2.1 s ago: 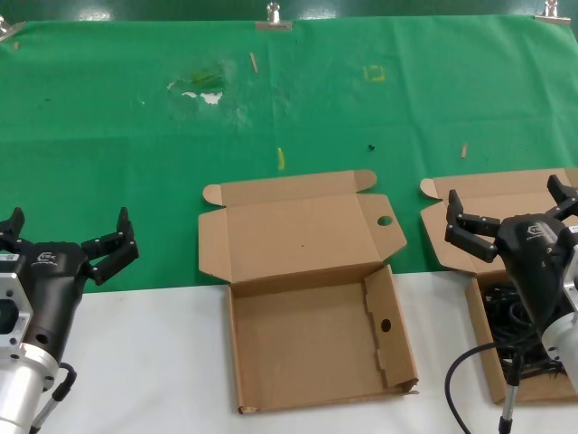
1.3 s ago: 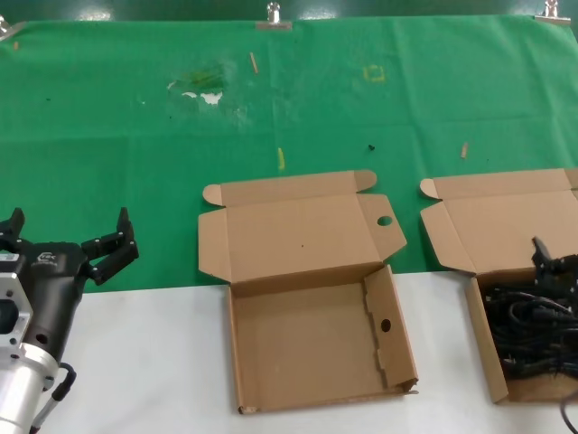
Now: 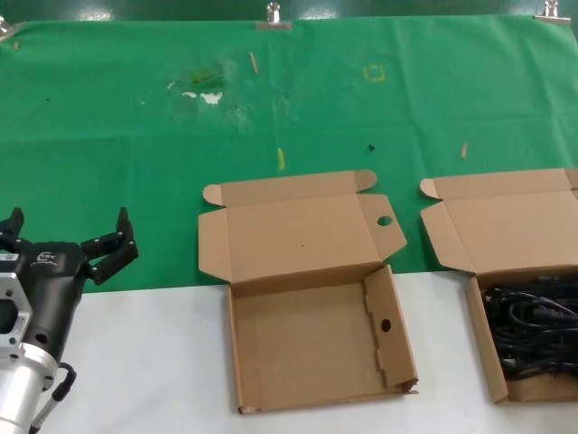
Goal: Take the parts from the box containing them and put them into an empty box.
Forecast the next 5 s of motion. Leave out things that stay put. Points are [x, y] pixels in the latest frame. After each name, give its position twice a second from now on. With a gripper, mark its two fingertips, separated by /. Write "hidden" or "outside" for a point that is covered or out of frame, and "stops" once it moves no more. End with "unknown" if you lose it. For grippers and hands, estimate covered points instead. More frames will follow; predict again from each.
bundled black power cord: [560, 313] [560, 313] [562, 315] [563, 305] [564, 286] [555, 270] [406, 308] [321, 325] [312, 333] stops
cardboard box full of black cords: [534, 281] [534, 281] [534, 281] [530, 279] [523, 277] [517, 274] stops
robot's right gripper: outside outside outside outside outside [573, 288]/outside [411, 324]/[417, 312] [334, 337]/[340, 325] [332, 340]/[340, 322] [334, 334]/[356, 293] [346, 306]/[396, 248]

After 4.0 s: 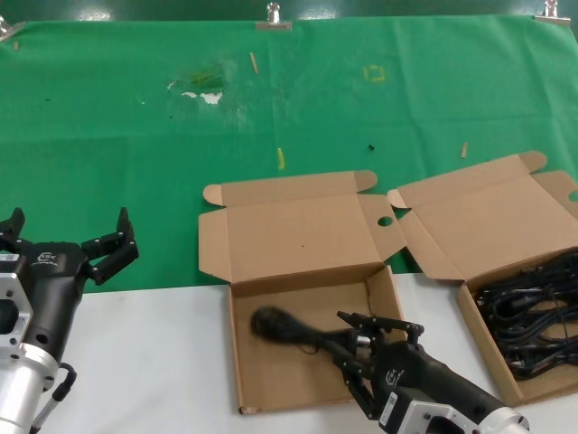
robot's right gripper: [332, 340]/[340, 322] [334, 334]/[356, 293] [346, 306]/[396, 248] [368, 273]/[444, 216] [400, 237]/[490, 195] [441, 207]/[536, 185] [457, 197]/[553, 184] stops

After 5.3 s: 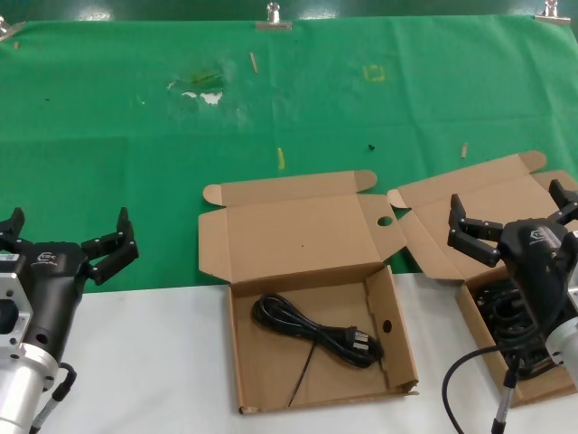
cardboard box full of black cords: [517, 274] [517, 274] [530, 275] [536, 276] stops

